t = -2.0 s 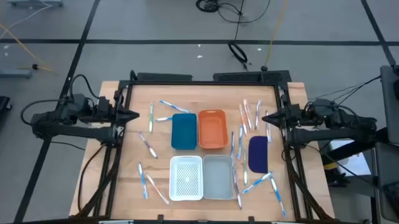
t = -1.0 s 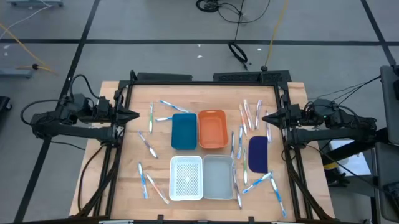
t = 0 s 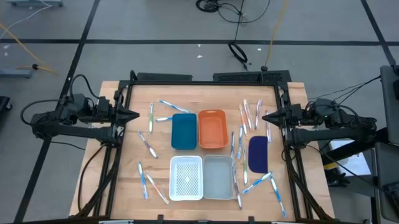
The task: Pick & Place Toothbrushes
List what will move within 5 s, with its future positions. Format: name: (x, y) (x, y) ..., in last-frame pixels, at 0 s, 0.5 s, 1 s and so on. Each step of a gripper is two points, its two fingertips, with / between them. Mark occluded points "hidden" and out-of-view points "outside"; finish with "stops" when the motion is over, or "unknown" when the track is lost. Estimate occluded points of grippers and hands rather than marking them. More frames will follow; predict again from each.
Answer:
robot's left gripper: (141, 114)/(141, 115) (141, 113)/(141, 114) (149, 118)/(149, 119) (156, 124)/(156, 124) stops
robot's right gripper: (261, 118)/(261, 118) (261, 115)/(261, 115) (262, 116)/(262, 116) (259, 121)/(259, 121) (254, 115)/(254, 115) (257, 107)/(257, 107) (250, 104)/(250, 104) (246, 111)/(246, 110) (243, 114)/(244, 112) (241, 117)/(246, 112) (242, 120)/(247, 115)

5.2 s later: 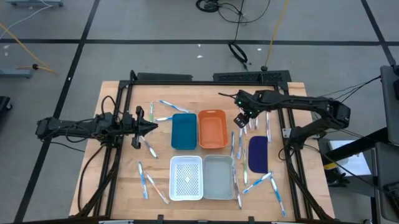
orange and white toothbrush: (243, 119) (243, 119) (243, 119) (243, 119) (243, 119) (243, 119) (243, 118) (239, 116) (236, 108) (234, 117) (231, 122)
robot's right gripper: (241, 120)/(247, 115) (241, 119)/(247, 114) (239, 122)/(246, 118) (240, 121)/(246, 118) (239, 118)/(245, 115) (240, 121)/(246, 118) (242, 117)/(244, 116) (237, 113)/(237, 113) (235, 102)/(235, 102) (230, 115)/(230, 115) (233, 119)/(233, 119)

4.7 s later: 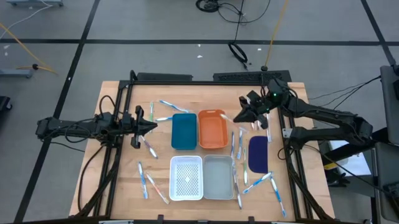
orange and white toothbrush: (234, 123) (229, 121) (225, 120) (223, 119) (219, 119) (216, 123) (215, 125) (214, 127) (213, 129) (212, 132) (212, 133)
robot's right gripper: (235, 121)/(235, 121) (228, 112)/(228, 112) (224, 116)/(224, 116) (222, 115)/(222, 115) (215, 115)/(215, 115) (214, 120)/(214, 120) (214, 122)/(214, 122) (213, 125)/(213, 125) (212, 125)/(213, 125) (210, 123)/(213, 121) (225, 111)/(227, 110)

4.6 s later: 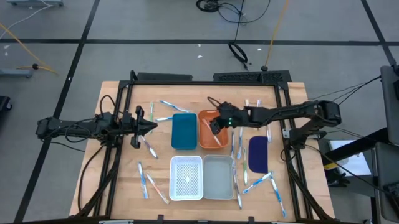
pink and white toothbrush: (250, 114) (250, 114) (250, 114) (250, 114) (250, 114) (250, 114) (250, 114) (250, 114) (251, 114) (251, 113) (242, 107)
robot's right gripper: (210, 121)/(213, 119) (231, 110)/(232, 109) (248, 107)/(250, 106) (251, 112)/(258, 109) (249, 113)/(257, 109) (245, 115)/(252, 111) (246, 115)/(253, 111) (247, 115)/(254, 112) (249, 118)/(254, 116) (248, 115)/(248, 115) (242, 108)/(242, 108)

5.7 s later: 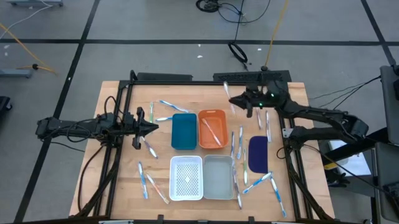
pink and white toothbrush: (229, 98) (244, 108) (246, 105) (237, 105) (228, 112) (222, 121) (215, 123) (214, 127) (213, 128) stops
robot's right gripper: (229, 100)/(229, 100) (247, 110)/(247, 110) (248, 103)/(248, 103) (234, 101)/(234, 101) (227, 110)/(227, 110) (221, 121)/(221, 121) (213, 123)/(213, 123) (212, 127)/(212, 127) (210, 128)/(211, 127) stops

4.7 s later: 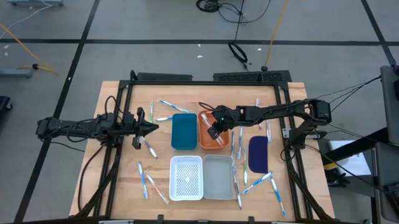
robot's right gripper: (210, 129)/(211, 128) (209, 130)/(212, 128) (208, 129)/(210, 126) (210, 122)/(211, 120) (229, 110)/(229, 110) (250, 106)/(250, 106) (256, 117)/(256, 117) (257, 138)/(257, 138) (258, 158)/(258, 158) (265, 177)/(265, 177) (264, 180)/(262, 176)

